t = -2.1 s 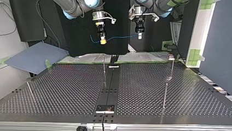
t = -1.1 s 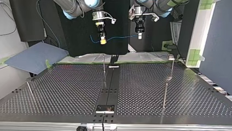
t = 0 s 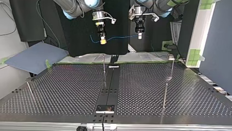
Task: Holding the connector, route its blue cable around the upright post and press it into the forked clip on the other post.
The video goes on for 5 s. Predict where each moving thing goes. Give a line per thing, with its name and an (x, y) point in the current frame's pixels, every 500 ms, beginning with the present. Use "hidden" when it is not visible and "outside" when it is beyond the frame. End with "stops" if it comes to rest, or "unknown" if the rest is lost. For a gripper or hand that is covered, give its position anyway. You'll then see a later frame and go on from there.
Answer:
thin blue cable: (125, 37) (125, 37) (125, 37) (125, 37) (125, 37) (126, 37) (127, 36) (127, 36) (127, 36) (125, 38) (124, 46)
robot's right gripper: (104, 42) (104, 42) (104, 42) (104, 42) (104, 42) (104, 42) (104, 40) (104, 40) (104, 40) (102, 45) (97, 53)

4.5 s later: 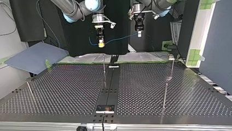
thin blue cable: (125, 38) (124, 46) (123, 54) (132, 60) (141, 65) (144, 77) (146, 86) (145, 87) (144, 87) (141, 87) (141, 85)
robot's left gripper: (139, 36) (139, 40) (146, 52) (162, 59) (178, 72) (186, 89) (198, 101) (189, 100) (182, 101) (173, 96) (172, 94)
robot's right gripper: (102, 45) (97, 53) (96, 61) (96, 66) (107, 69) (107, 79) (108, 83) (109, 83) (110, 83) (109, 79) (110, 74)

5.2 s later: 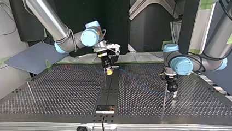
thin blue cable: (141, 83) (138, 79) (136, 76) (135, 72) (134, 70) (133, 70) (132, 70) (132, 71) (131, 72) stops
robot's left gripper: (172, 94) (172, 94) (172, 93) (172, 93) (172, 93) (172, 93) (171, 93) (171, 93) (171, 92) (170, 91) (168, 90)
robot's right gripper: (110, 70) (109, 60) (103, 54) (101, 44) (99, 43) (97, 40) (95, 41) (93, 40) (88, 44) (86, 48) (87, 46)

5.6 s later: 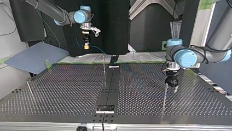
robot's left gripper: (172, 89) (169, 88) (167, 85) (166, 83) (172, 78) (189, 76) (204, 86) (209, 93) (194, 96) (175, 86) (175, 83)

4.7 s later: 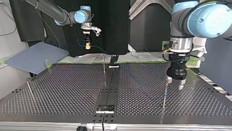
robot's left gripper: (176, 85) (174, 80) (173, 74) (173, 68) (173, 67) (172, 68) (159, 69) (147, 78) (135, 78) (142, 85) (142, 84)

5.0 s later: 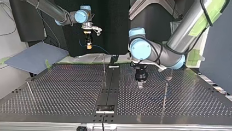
robot's left gripper: (142, 84) (141, 89) (142, 87) (145, 90) (147, 94) (143, 89) (140, 80) (135, 77) (133, 73) (129, 67) (127, 64)

